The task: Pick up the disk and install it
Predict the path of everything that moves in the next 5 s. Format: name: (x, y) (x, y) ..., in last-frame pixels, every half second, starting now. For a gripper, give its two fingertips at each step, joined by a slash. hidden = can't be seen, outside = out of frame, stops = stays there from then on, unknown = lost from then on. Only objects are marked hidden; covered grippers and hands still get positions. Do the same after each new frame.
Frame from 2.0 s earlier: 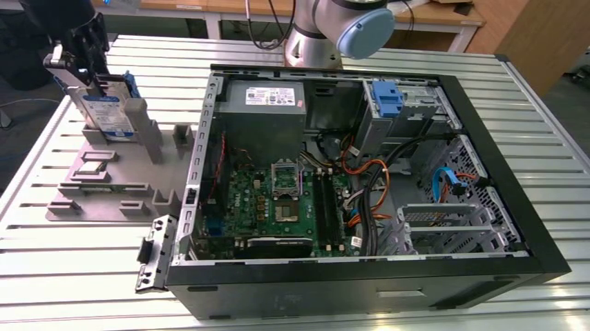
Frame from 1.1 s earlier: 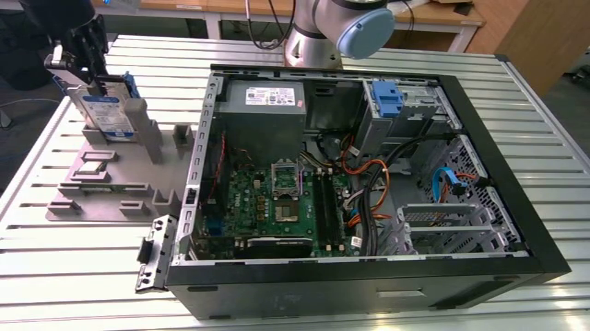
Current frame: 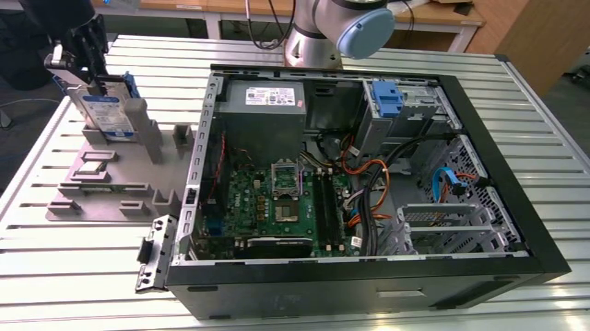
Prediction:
hard disk in blue caddy: (108, 109) (105, 103) (101, 97) (97, 89) (97, 89) (97, 89) (96, 87) (94, 83) (90, 76) (87, 69) (83, 60)
gripper: (106, 85)/(101, 95) (104, 81)/(98, 91) (99, 72)/(93, 82) (94, 62)/(88, 72) (94, 61)/(88, 71) (94, 61)/(88, 71) (93, 60)/(87, 70) (89, 52)/(83, 62) (85, 44)/(78, 54) (81, 36)/(74, 46) (76, 25)/(68, 35)

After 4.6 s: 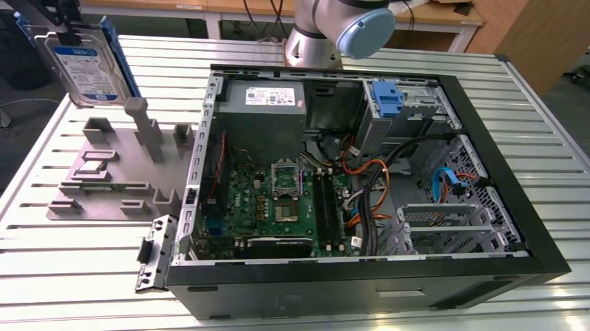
hard disk in blue caddy: (87, 68) (82, 58) (77, 49) (74, 43) (72, 38) (70, 33) (68, 28) (71, 27) (75, 26) stops
gripper: (80, 34)/(73, 44) (74, 22)/(67, 32) (68, 10)/(60, 20) outside/(54, 8) outside outside outside outside outside stops

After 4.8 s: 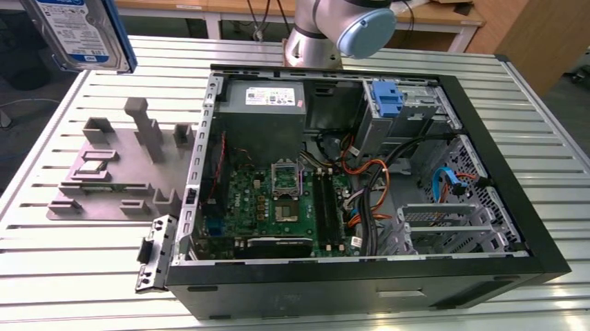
hard disk in blue caddy: (77, 25) (80, 25) (85, 25) (88, 25) (94, 25) (100, 26) (112, 26) (124, 26) (137, 27) (151, 27) (160, 27)

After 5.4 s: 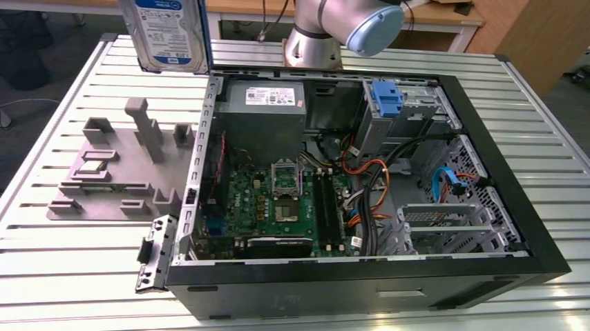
hard disk in blue caddy: (167, 27) (168, 21) (171, 17) (176, 16) (191, 16) (206, 17) (222, 17) (237, 18) (252, 19) (268, 19) (282, 20)

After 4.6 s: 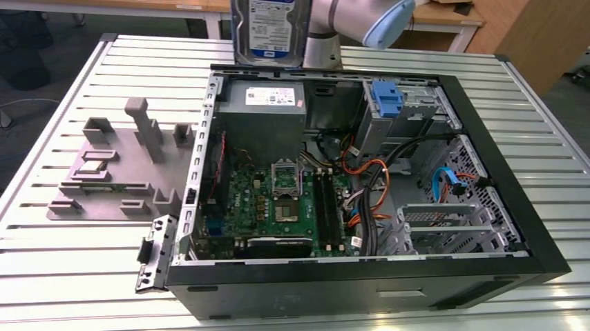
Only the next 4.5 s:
hard disk in blue caddy: (271, 19) (285, 20) (299, 21) (313, 22) (325, 22) (328, 23) (330, 25) (332, 31) (334, 38) (336, 45)
gripper: outside outside outside outside outside outside outside outside outside/(343, 4) (342, 1)/(345, 11)

